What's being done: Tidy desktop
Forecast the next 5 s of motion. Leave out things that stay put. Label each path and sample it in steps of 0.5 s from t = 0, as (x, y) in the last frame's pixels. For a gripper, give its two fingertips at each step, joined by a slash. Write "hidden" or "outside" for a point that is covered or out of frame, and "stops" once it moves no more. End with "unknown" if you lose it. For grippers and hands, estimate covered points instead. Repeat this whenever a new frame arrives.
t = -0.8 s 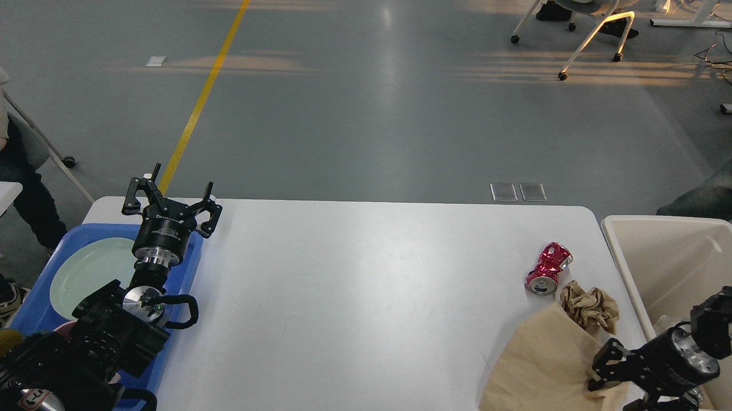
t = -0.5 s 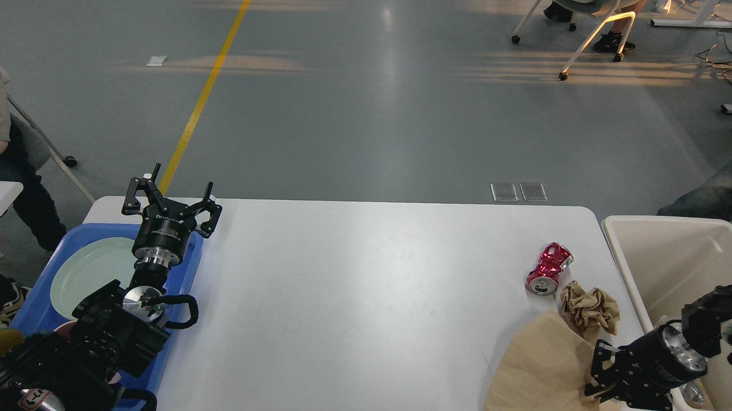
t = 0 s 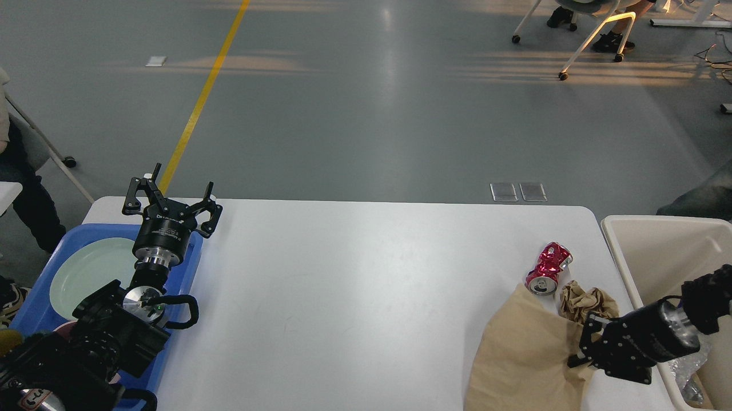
flat brown paper bag: (531, 356) (569, 205) (679, 179) (716, 260) (674, 341) (668, 339) stops
crumpled brown paper ball: (589, 312) (589, 312) (589, 312) (589, 312) (589, 312) (589, 312) (589, 312) (589, 312) (594, 308) (616, 247) (637, 185)
robot's right gripper: (566, 368)/(566, 368) (612, 217)/(612, 217) outside outside (685, 247)/(729, 277) (603, 209)/(654, 227) (599, 233)/(653, 250) (582, 292)/(630, 309) (590, 319)/(590, 319) (599, 296)/(599, 296) (632, 188)/(632, 188)

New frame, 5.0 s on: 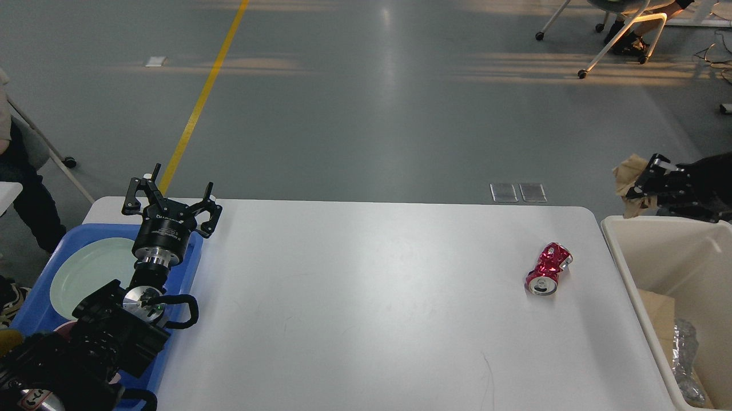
crumpled brown paper ball: (637, 185) hidden (702, 313) (705, 386) hidden hidden hidden hidden hidden hidden hidden
crushed red can: (549, 268) (549, 268) (549, 268) (549, 268) (549, 268) (549, 268) (550, 269) (550, 269) (552, 257) (583, 207) (648, 193)
robot's right gripper: (632, 188)/(632, 188) outside (721, 265)/outside (623, 190)/(672, 206) (541, 183)/(595, 191) (530, 242)/(572, 256) (535, 255)/(575, 268) (540, 272)/(552, 276) (535, 271)/(535, 271) (579, 189)/(579, 189) (664, 187)/(664, 187)

